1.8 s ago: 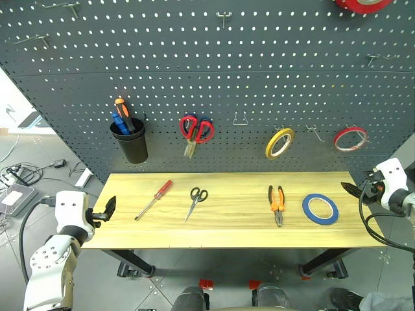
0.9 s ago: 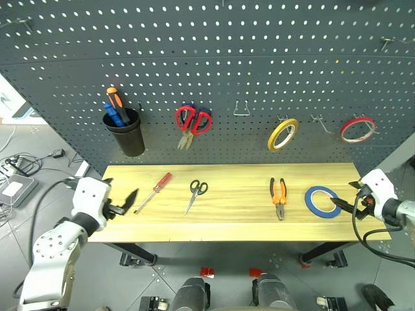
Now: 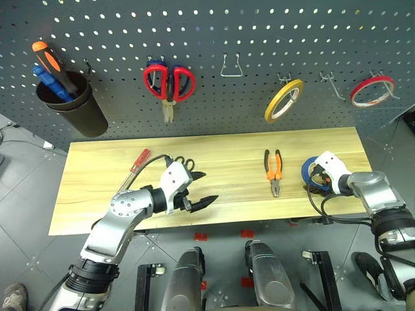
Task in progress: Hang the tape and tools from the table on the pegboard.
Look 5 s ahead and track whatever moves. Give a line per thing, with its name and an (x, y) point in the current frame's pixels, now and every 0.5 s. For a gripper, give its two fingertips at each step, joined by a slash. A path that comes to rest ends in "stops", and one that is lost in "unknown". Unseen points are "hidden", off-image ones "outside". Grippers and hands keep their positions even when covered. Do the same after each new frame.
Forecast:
blue tape roll: (319, 174) (323, 172) (335, 119) (318, 97) (310, 87) (301, 86) (296, 88) (292, 90) (293, 90) (295, 88) (296, 88)
orange and black pliers: (274, 171) (276, 171) (267, 167) (267, 167) (266, 166) (259, 165) (255, 165) (254, 167) (231, 124) (200, 38) (192, 29)
small black scissors: (181, 172) (184, 171) (172, 170) (171, 171) (172, 173) (168, 176) (165, 178) stops
red-handled screwdriver: (134, 170) (136, 168) (128, 172) (127, 172) (126, 173) (120, 177) (117, 179) stops
left gripper: (219, 196)/(206, 174) (230, 194)/(219, 169) (244, 168)/(230, 141) (242, 161)/(225, 136) (209, 173)/(195, 150) (188, 182)/(177, 160) (189, 182)/(178, 160) (190, 182)/(178, 160) (185, 174)/(168, 154) (185, 148)/(161, 133) (185, 139)/(160, 124)
right gripper: (304, 187)/(318, 174) (313, 182)/(318, 178) (307, 137)/(316, 133) (295, 127)/(312, 116) (262, 147)/(286, 139) (245, 164)/(267, 161) (249, 166)/(263, 164) (247, 167)/(260, 165) (220, 128)/(238, 124) (182, 40)/(210, 31) (178, 36)/(206, 24)

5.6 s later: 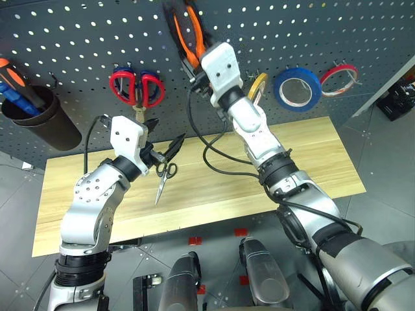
blue tape roll: (298, 89) (298, 89) (300, 91) (307, 93) stops
orange and black pliers: (190, 43) (202, 53) (205, 55) (215, 56) (217, 56) (217, 56) stops
small black scissors: (165, 178) (165, 178) (167, 176) (172, 175) (172, 173) (164, 152) (154, 126) (146, 101) (148, 97) (142, 102) (144, 101)
red-handled screwdriver: (117, 179) (117, 178) (120, 177) (124, 175) (125, 175) hidden hidden hidden hidden (123, 176) (123, 176)
left gripper: (185, 133)/(160, 119) (180, 147)/(154, 134) (172, 176)/(146, 167) (180, 184)/(155, 178) (170, 181)/(161, 178) (161, 159)/(156, 157) (153, 134)/(148, 132) (146, 110)/(142, 109) (152, 121)/(133, 113) (144, 167)/(118, 161) (129, 168)/(107, 165)
right gripper: (184, 59)/(207, 45) (189, 73)/(223, 51) (199, 173)/(215, 147) (198, 204)/(210, 175) (202, 203)/(213, 174) (204, 186)/(217, 156) (205, 166)/(221, 135) (206, 146)/(225, 114) (204, 140)/(223, 108) (204, 163)/(221, 136) (189, 168)/(207, 143)

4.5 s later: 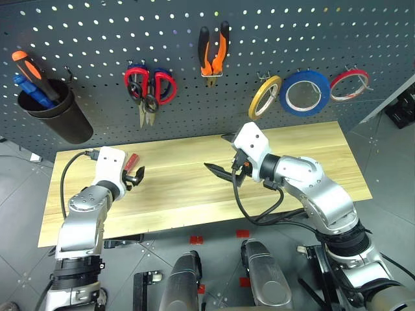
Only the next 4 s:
blue tape roll: (305, 93) (306, 93) (302, 91) (302, 91) (308, 99) (311, 103) (302, 103) (295, 108) (294, 116)
orange and black pliers: (213, 55) (214, 54) (207, 54) (206, 54) (220, 60) (226, 65) (216, 68) (211, 75) (216, 84)
small black scissors: (142, 102) (144, 101) (140, 103) (137, 102) (153, 101) (160, 101) (153, 105) (150, 110) (159, 117)
red-handled screwdriver: (123, 176) (123, 176) (123, 183) (127, 187) (52, 83) (37, 39) (42, 82) (67, 100) (87, 106)
left gripper: (144, 167)/(118, 161) (129, 168)/(107, 165) (129, 178)/(116, 175) (134, 187)/(127, 183) (62, 81)/(44, 79) (48, 34)/(29, 33) (41, 42)/(7, 59) (110, 90)/(68, 88) (123, 138)/(85, 137)
right gripper: (204, 163)/(221, 136) (189, 168)/(207, 143) (195, 171)/(211, 143) (203, 172)/(218, 142) (191, 155)/(206, 120) (181, 143)/(197, 105) (181, 140)/(197, 102) (200, 140)/(220, 110) (221, 151)/(245, 131)

